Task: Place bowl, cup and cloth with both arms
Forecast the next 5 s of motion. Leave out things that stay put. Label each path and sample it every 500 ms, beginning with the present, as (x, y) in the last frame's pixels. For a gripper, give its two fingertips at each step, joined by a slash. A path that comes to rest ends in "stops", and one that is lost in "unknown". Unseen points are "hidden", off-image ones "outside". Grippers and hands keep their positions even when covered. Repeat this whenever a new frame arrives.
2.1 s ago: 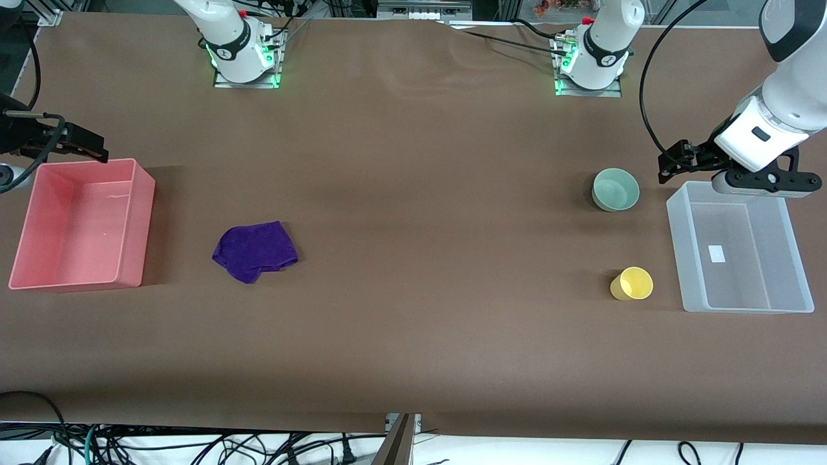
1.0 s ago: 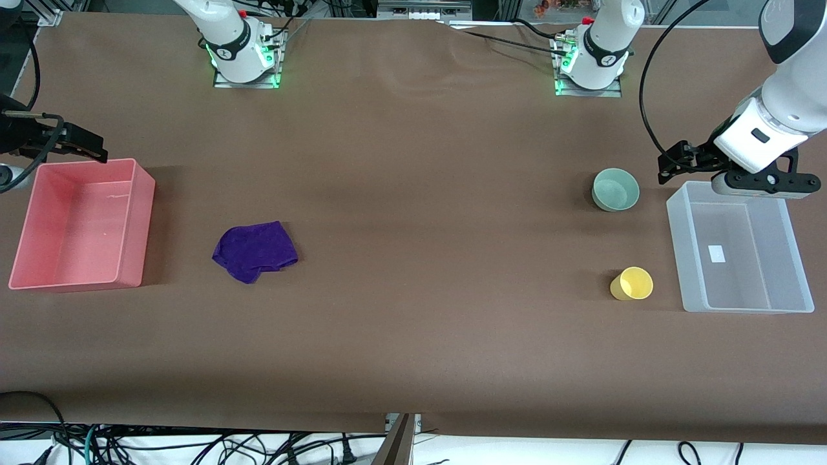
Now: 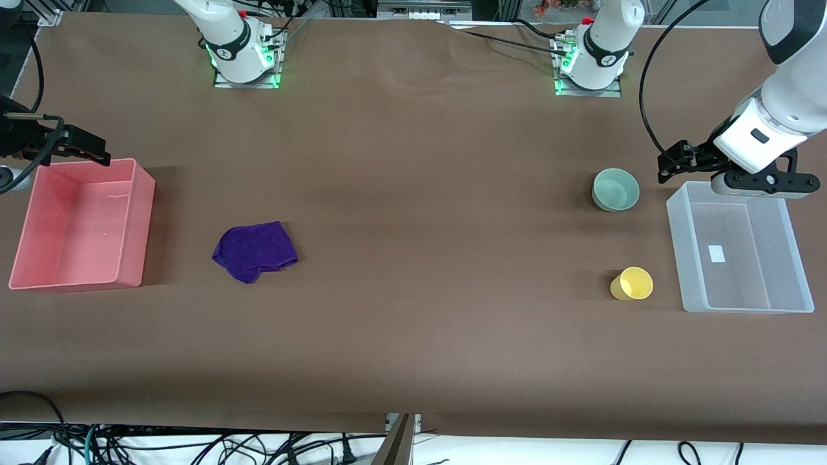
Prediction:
purple cloth: (256, 251) (256, 251) (256, 251) (256, 251) (256, 251) (256, 251) (257, 252) (260, 252) (251, 253) (152, 226) (53, 199)
green bowl: (615, 190) (615, 190) (615, 190) (615, 190) (615, 190) (615, 190) (615, 190) (616, 190) (627, 195) (670, 215) (714, 235)
robot's left gripper: (662, 178)/(710, 181) (661, 177)/(709, 180) (661, 177)/(709, 180) (660, 176)/(706, 184) (649, 192)/(683, 212) (617, 196)/(643, 218) (609, 193)/(632, 215) (618, 204)/(624, 211) (641, 213)/(642, 214) (743, 230)/(744, 231) (749, 248)/(750, 248)
robot's right gripper: (51, 161)/(106, 160) (51, 161)/(105, 161) (85, 167)/(136, 165) (111, 184)/(159, 180) (186, 211)/(227, 211) (233, 235)/(268, 234) (255, 248)/(288, 245) (256, 254)/(282, 251) (267, 255)/(271, 255) (209, 240)/(214, 239) (46, 201)/(51, 199)

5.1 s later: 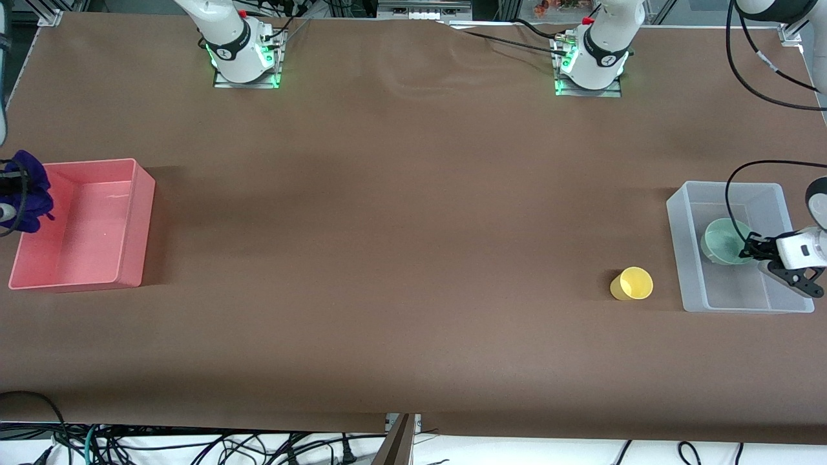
purple cloth: (25, 191) (53, 203) (81, 214) (103, 225) (100, 228) stops
yellow cup: (632, 284) (632, 284) (632, 284) (632, 284) (632, 285) (637, 284) (680, 265) (746, 232) (737, 235) (727, 238) (725, 239)
robot's left gripper: (742, 254)/(743, 255) (749, 256)/(770, 269) (711, 260)/(750, 275) (647, 278)/(673, 282) (642, 289)/(663, 291) (643, 290)/(644, 290) (685, 262)/(686, 262) (767, 233)/(768, 233) (745, 238)/(746, 239) (740, 244)/(745, 246) (732, 227)/(765, 238)
robot's right gripper: (28, 193)/(33, 191) (73, 216)/(77, 215) (107, 224)/(111, 223) (118, 226)/(121, 225) (114, 228)/(117, 227) (105, 231)/(115, 228) (46, 229)/(85, 217) (78, 222)/(122, 214) (68, 194)/(119, 184) (15, 184)/(75, 177) (31, 177)/(87, 174)

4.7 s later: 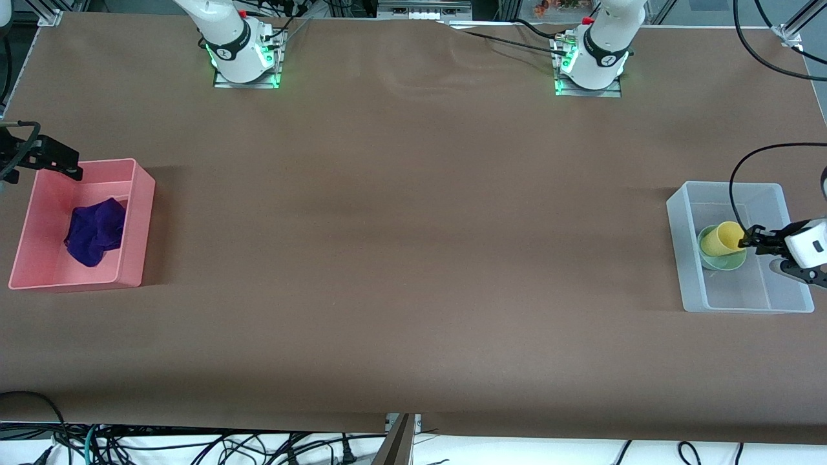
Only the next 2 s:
robot's left gripper: (740, 244)/(754, 249) (711, 215)/(755, 228) (675, 191)/(726, 202) (680, 183)/(731, 190) (674, 179)/(724, 184)

